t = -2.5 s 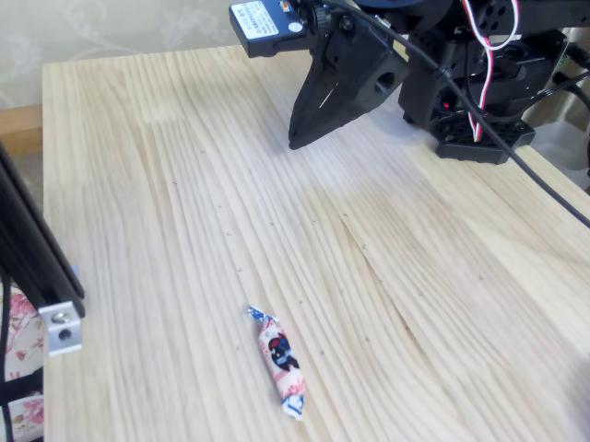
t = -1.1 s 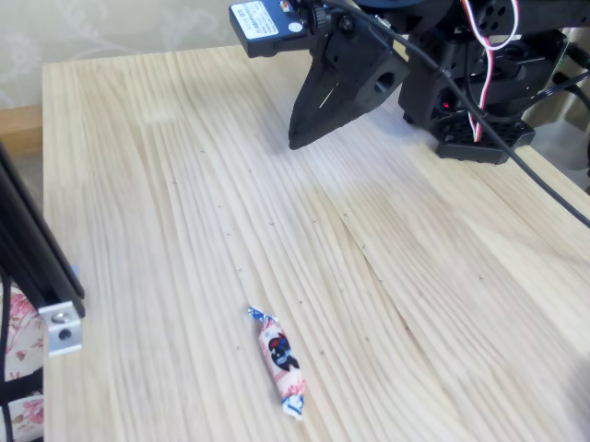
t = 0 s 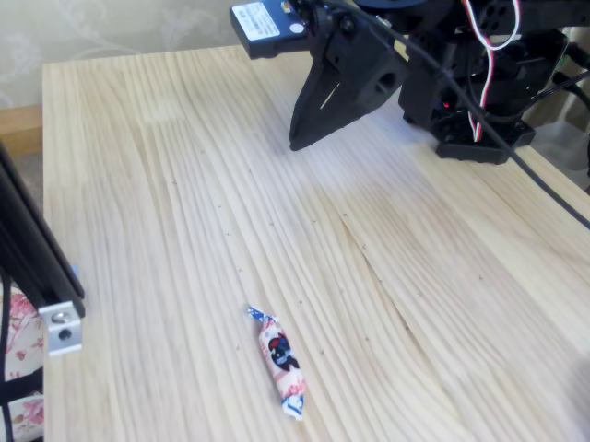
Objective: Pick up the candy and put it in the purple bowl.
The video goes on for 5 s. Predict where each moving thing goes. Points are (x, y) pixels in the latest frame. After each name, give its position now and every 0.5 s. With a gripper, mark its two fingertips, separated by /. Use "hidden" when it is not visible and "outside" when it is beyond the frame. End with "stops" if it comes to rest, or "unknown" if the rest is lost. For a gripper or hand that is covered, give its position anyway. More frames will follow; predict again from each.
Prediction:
black robot gripper: (291, 142)/(293, 149) (291, 142)/(293, 150) (300, 131)/(302, 139) (315, 110)/(317, 119) (325, 155)/(328, 164) (331, 244)/(336, 251) (322, 306)/(333, 312) (291, 329)/(313, 331) (277, 342)/(312, 339) (268, 352)/(316, 344) (264, 354)/(304, 350)

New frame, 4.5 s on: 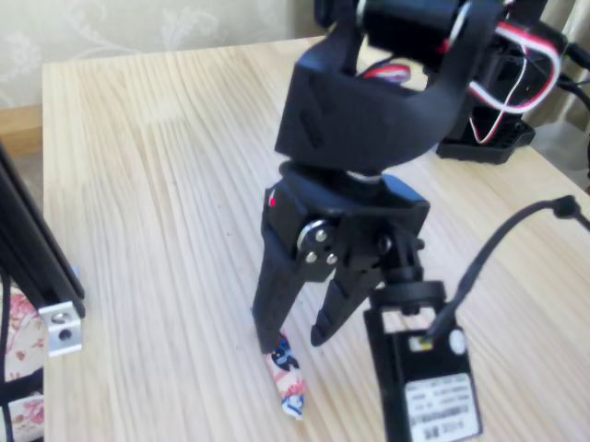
black robot gripper: (268, 352)/(316, 344) (264, 354)/(304, 350) (259, 356)/(293, 355) outside outside outside outside outside outside outside outside

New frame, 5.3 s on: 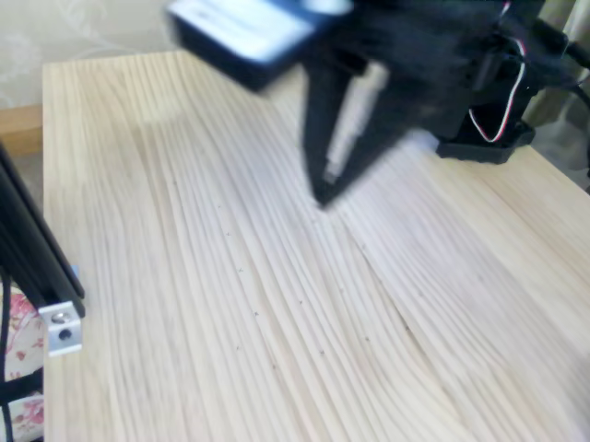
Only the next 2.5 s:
black robot gripper: (317, 199)/(323, 206) (287, 153)/(290, 161) (272, 127)/(274, 135) (280, 129)/(283, 137) (289, 131)/(292, 138) (294, 132)/(297, 139)

